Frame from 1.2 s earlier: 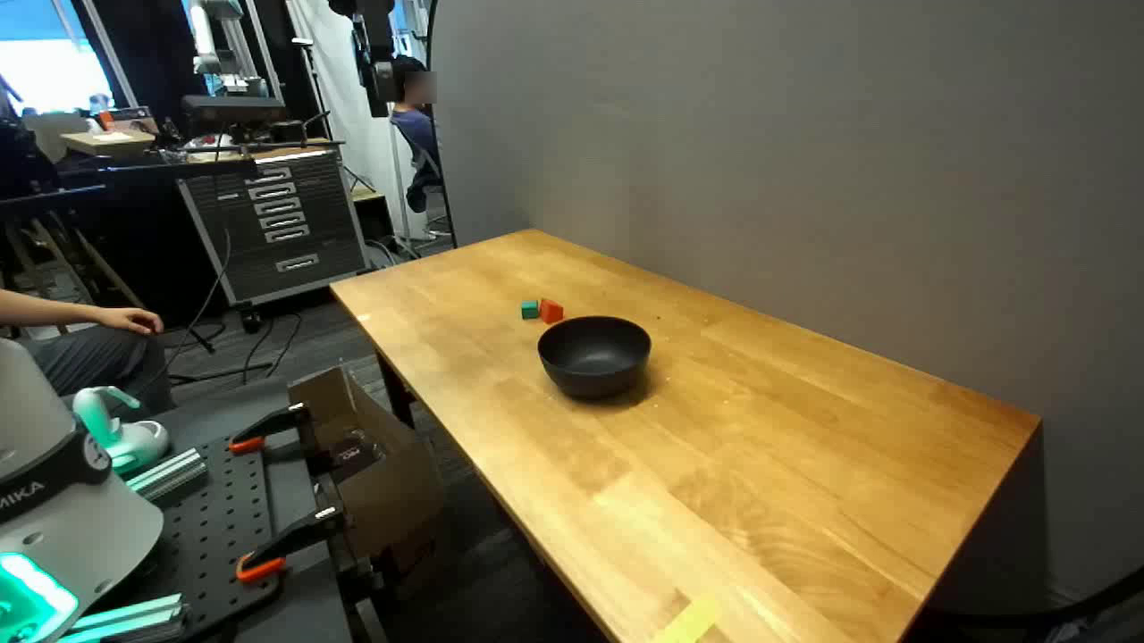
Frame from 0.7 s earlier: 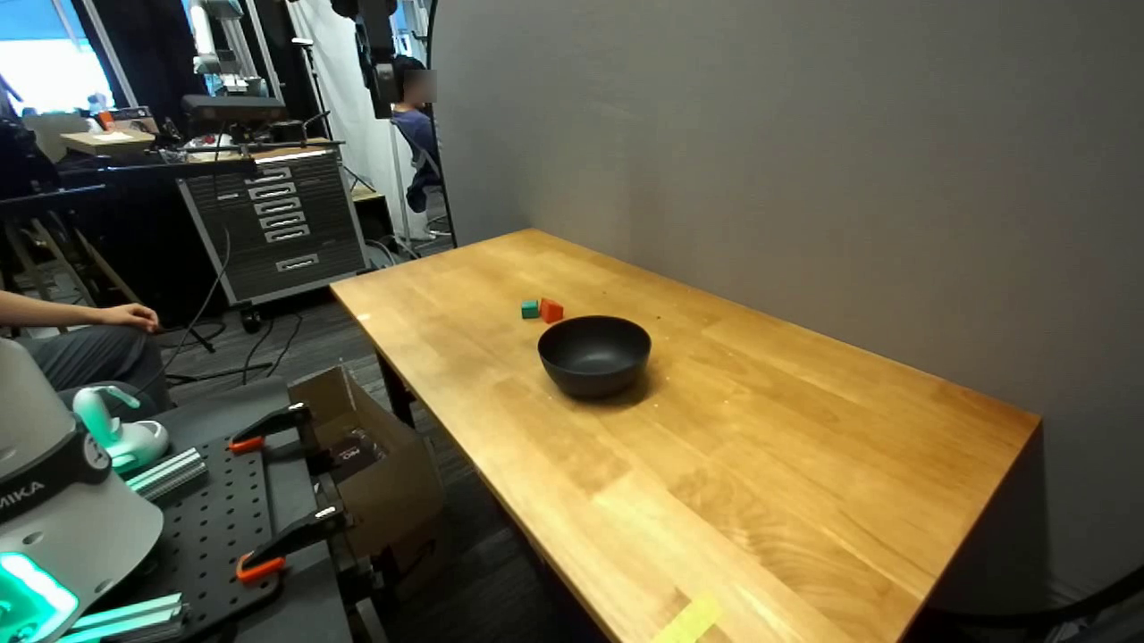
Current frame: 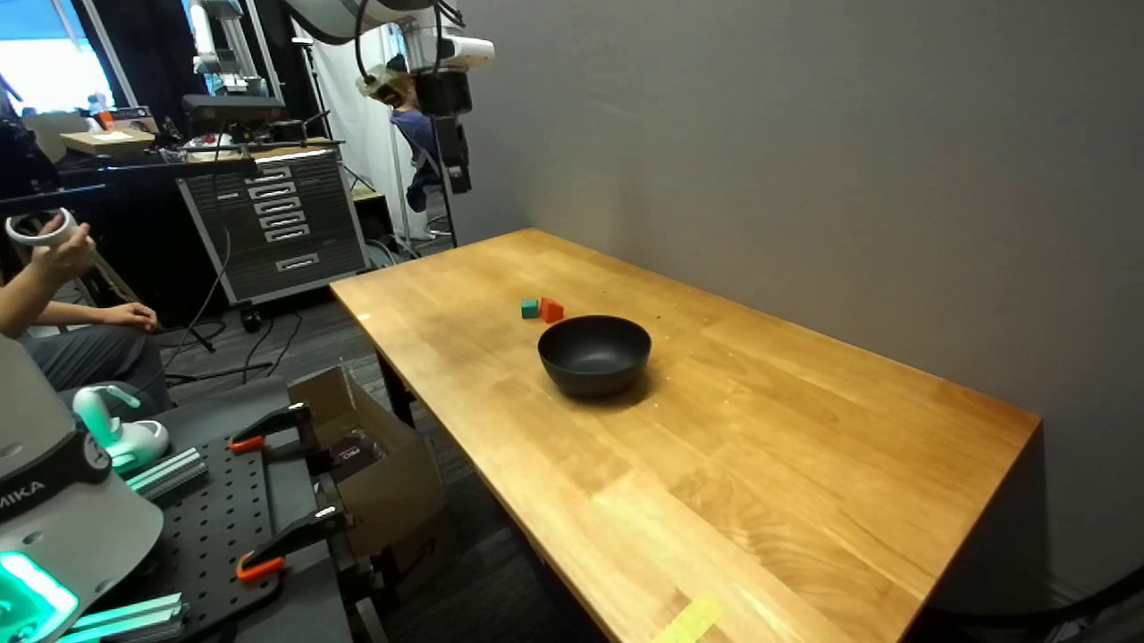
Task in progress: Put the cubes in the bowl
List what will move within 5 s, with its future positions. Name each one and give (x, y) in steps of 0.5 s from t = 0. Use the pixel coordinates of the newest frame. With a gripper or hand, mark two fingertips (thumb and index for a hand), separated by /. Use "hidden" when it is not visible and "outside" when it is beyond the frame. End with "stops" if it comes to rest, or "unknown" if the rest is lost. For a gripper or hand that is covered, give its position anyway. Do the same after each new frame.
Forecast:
red block: (551, 311) (551, 311) (551, 311) (551, 311) (551, 311) (558, 312) (554, 307) (576, 287) (608, 263) (589, 348) (590, 368)
human hand with controller on the left: (54, 236)/(88, 227) (121, 273)/(150, 267) (146, 287)/(177, 279) (164, 295)/(194, 286) (181, 299)/(210, 291) (180, 301)/(209, 293) (88, 278)/(119, 270) (72, 306)/(105, 299) (93, 355)/(127, 348) (93, 340)/(129, 335) (101, 288)/(141, 277)
gripper: (464, 193)/(467, 191) (517, 241)/(513, 229) (537, 282)/(529, 262) (537, 304)/(526, 282) (549, 323)/(533, 301) (571, 322)/(553, 303) (567, 322)/(558, 312) (579, 260)/(571, 253) (624, 266)/(619, 263) (604, 322)/(602, 315) (548, 290)/(546, 272)

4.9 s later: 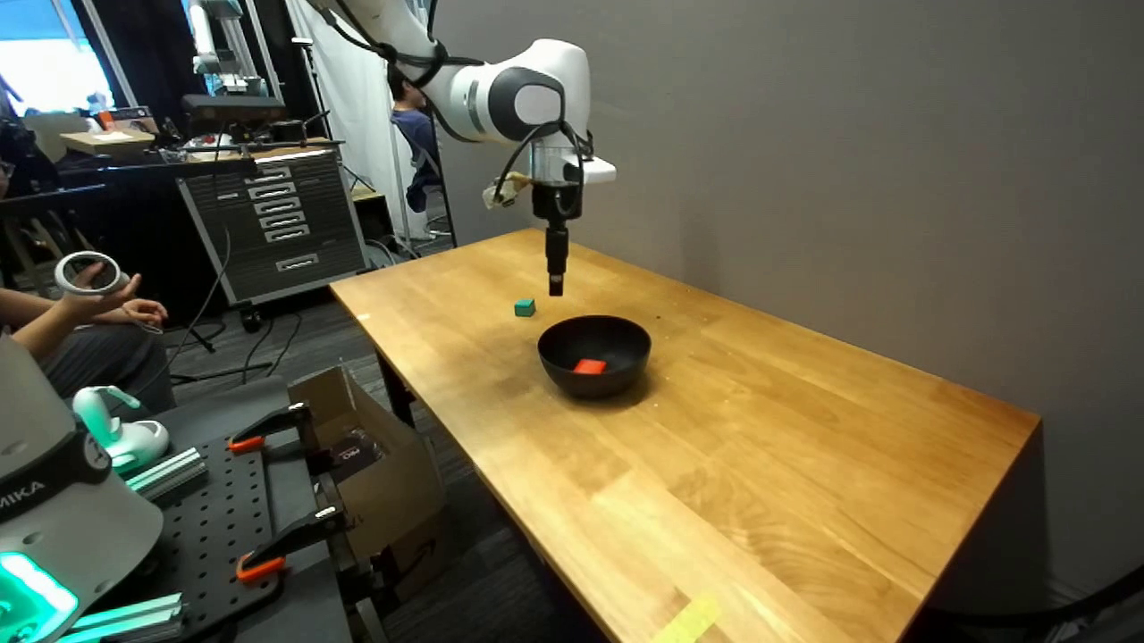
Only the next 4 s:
green cube: (524, 307) (524, 307) (524, 307) (525, 307) (551, 296) (576, 288) (590, 318) (603, 349) (613, 372)
human hand with controller on the left: (97, 289)/(138, 277) (130, 283)/(161, 277) (152, 288)/(179, 281) (141, 289)/(168, 284) (109, 307)/(140, 304) (79, 323)/(114, 323) outside outside outside
human hand on the right: (148, 309)/(166, 320) (148, 309)/(168, 320) (148, 309)/(166, 320) (146, 309)/(164, 321) (145, 308)/(163, 321) (142, 308)/(160, 320) (135, 313)/(155, 323) (127, 319)/(149, 326) (121, 323)/(145, 329)
gripper: (557, 296)/(557, 279) (497, 276)/(497, 255) (505, 312)/(509, 294) (530, 322)/(535, 308) (518, 317)/(522, 311) (586, 289)/(588, 286) (609, 293)/(616, 289) (540, 256)/(543, 247) (469, 205)/(464, 195)

